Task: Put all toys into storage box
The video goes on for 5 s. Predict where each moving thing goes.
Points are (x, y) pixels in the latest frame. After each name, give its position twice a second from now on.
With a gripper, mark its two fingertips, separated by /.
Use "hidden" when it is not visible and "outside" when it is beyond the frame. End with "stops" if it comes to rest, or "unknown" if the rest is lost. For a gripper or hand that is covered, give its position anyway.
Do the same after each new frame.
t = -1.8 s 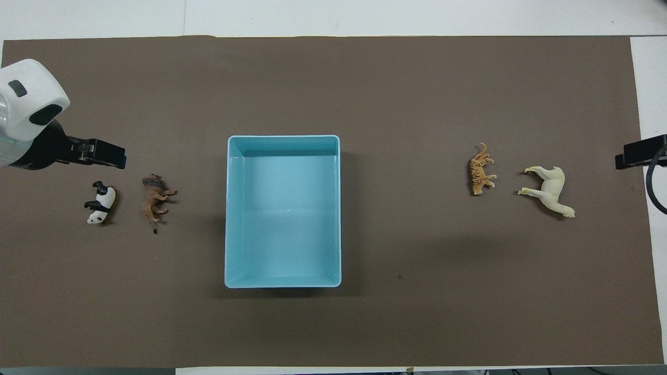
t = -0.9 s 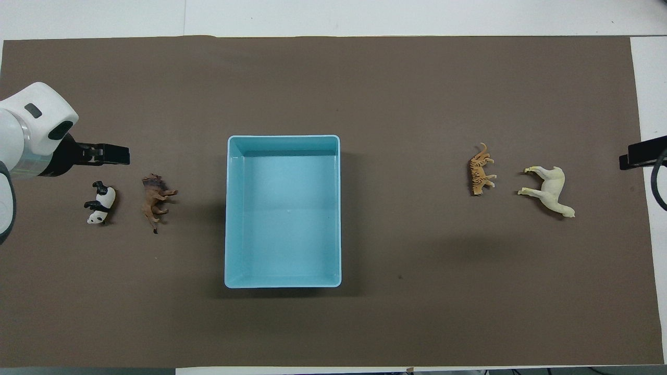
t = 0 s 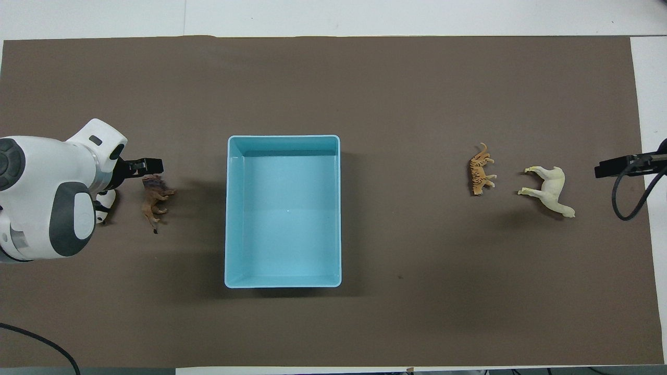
brown toy lion: (156, 200) (156, 200) (156, 200) (154, 201) (153, 177) (238, 173) (277, 180) (283, 183) stops
cream toy horse: (549, 191) (549, 191) (549, 191) (549, 191) (549, 191) (549, 191) (549, 191) (561, 177) (579, 134) (541, 100) (417, 124)
robot's left gripper: (157, 167)/(120, 174) (164, 174)/(128, 184) (170, 180)/(138, 189) (161, 179)/(146, 184) (160, 154)/(144, 161) (246, 142)/(231, 154) (274, 159)/(259, 171) (272, 147)/(241, 172) (225, 137)/(187, 157) (161, 149)/(119, 157) (121, 170)/(79, 175)
robot's right gripper: (641, 168)/(597, 172) (599, 158)/(567, 182) (579, 180)/(556, 207) (579, 191)/(556, 218) (576, 190)/(554, 216) (572, 192)/(551, 216) (569, 197)/(551, 217) (573, 198)/(566, 205) (599, 162)/(589, 168) (543, 130)/(530, 132) (406, 149)/(394, 148)

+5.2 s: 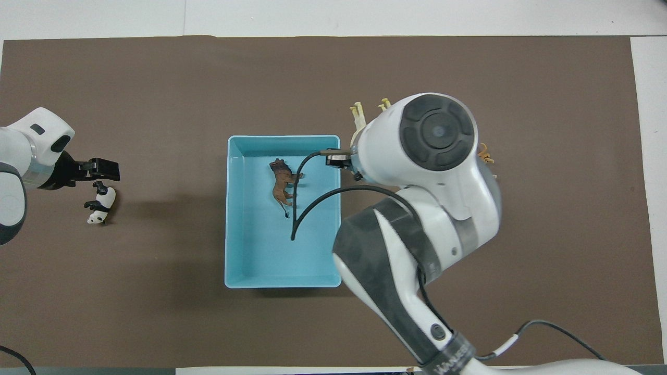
cream toy horse: (373, 133) (315, 165) hidden (300, 217) stops
toy panda: (101, 203) (101, 203) (101, 203) (101, 203) (101, 203) (99, 198) (94, 185) (135, 165) hidden (264, 255) (264, 255)
orange toy tiger: (480, 171) (480, 171) (480, 171) hidden (480, 171) (480, 171) (480, 171) (480, 171) (480, 171) (484, 170) (495, 155)
robot's left gripper: (114, 175)/(72, 181) (116, 188)/(76, 193) (112, 200)/(73, 205) (112, 212)/(75, 215) (117, 216)/(84, 218) (118, 218)/(88, 220) (108, 215)/(95, 216) (151, 179)/(136, 182) (275, 214)/(261, 219) (290, 219)/(257, 232) (241, 187)/(197, 203)
robot's right gripper: (360, 165)/(348, 164) (298, 196)/(286, 195) (328, 205)/(293, 203) (463, 128)/(415, 129) (504, 124)/(462, 129) (502, 150)/(464, 156) (502, 163)/(466, 169) (504, 166)/(469, 172) (501, 169)/(466, 175) (489, 172)/(473, 175) (497, 161)/(486, 163)

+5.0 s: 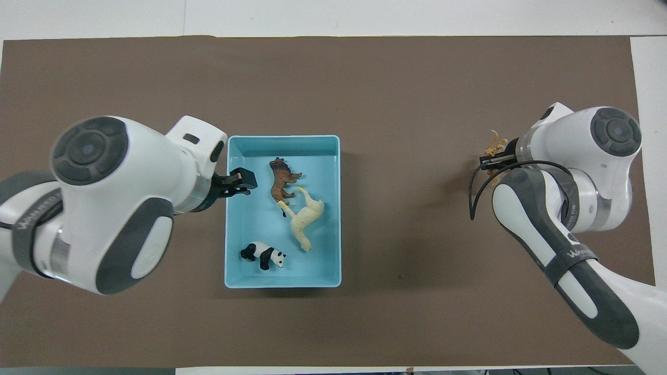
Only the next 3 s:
orange toy tiger: (497, 156) (433, 135) (297, 199) (282, 218) (274, 229) stops
robot's left gripper: (247, 189)/(203, 205) (127, 177)/(73, 186) (121, 173)/(66, 179) (122, 170)/(68, 176) stops
robot's right gripper: (496, 163)/(485, 165) (424, 140)/(411, 138) (304, 203)/(282, 201) (361, 178)/(315, 172) (510, 148)/(459, 139) (627, 150)/(573, 147) (637, 157)/(583, 154)

